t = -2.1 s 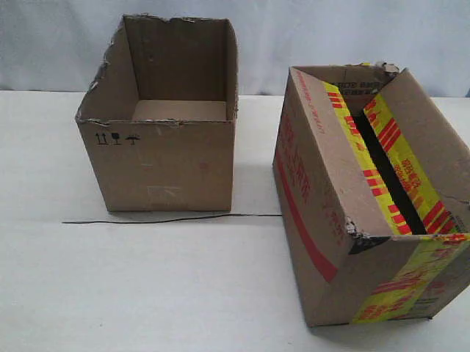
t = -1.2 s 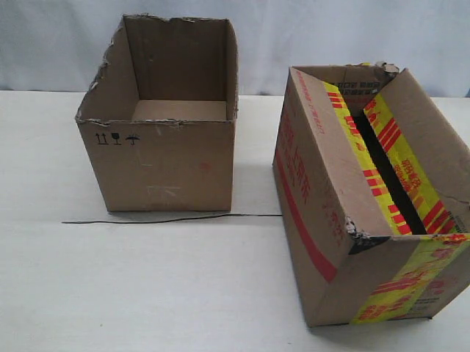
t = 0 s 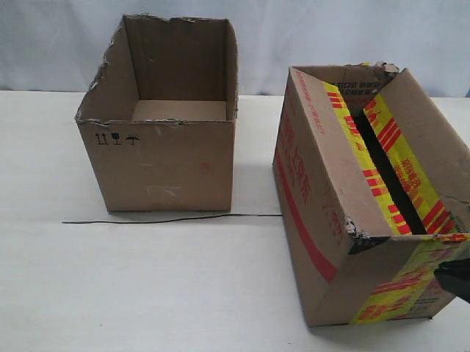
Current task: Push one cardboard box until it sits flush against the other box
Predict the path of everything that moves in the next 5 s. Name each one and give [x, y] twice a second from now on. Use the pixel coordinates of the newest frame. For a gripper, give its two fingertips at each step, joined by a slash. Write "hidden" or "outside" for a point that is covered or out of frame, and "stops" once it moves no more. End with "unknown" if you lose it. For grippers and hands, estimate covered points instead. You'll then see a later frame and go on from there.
cardboard box with yellow tape: [373, 194] [363, 180] [344, 155] [333, 140] [330, 133] [327, 127] [324, 121] [321, 116] stops
robot's right gripper: [443, 282]/[443, 282] [427, 260]/[427, 260] [378, 223]/[378, 223] [366, 190]/[366, 190] [342, 188]/[342, 188] [333, 175]/[333, 175] [333, 157]/[333, 157] [324, 161]/[324, 161] [320, 127]/[320, 127] [454, 25]/[454, 25] [441, 62]/[441, 62]

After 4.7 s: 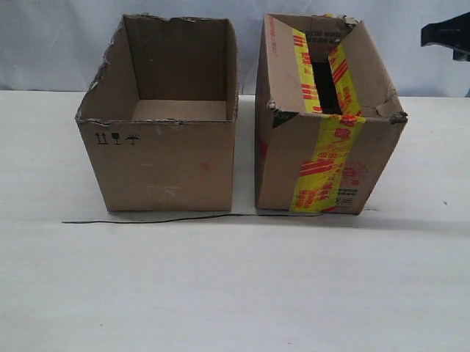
cardboard box with yellow tape: [325, 115] [323, 115] [320, 114] [311, 114] [306, 117] stops
robot's right gripper: [454, 51]/[454, 51] [420, 62]/[420, 62] [371, 88]/[371, 88] [353, 96]/[353, 96] [341, 107]/[341, 107] [332, 111]/[332, 111] [335, 101]/[335, 101] [368, 88]/[368, 88] [397, 56]/[397, 56] [464, 20]/[464, 20] outside

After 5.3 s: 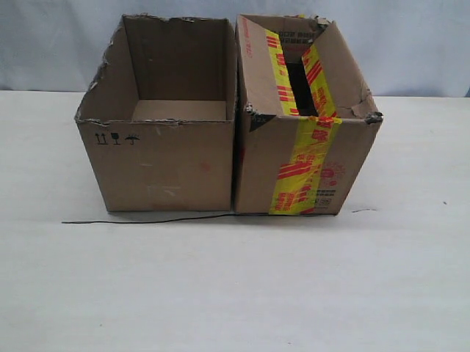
robot's right gripper: outside outside [469, 213]/[469, 213] [467, 215]/[467, 215] outside outside outside stops

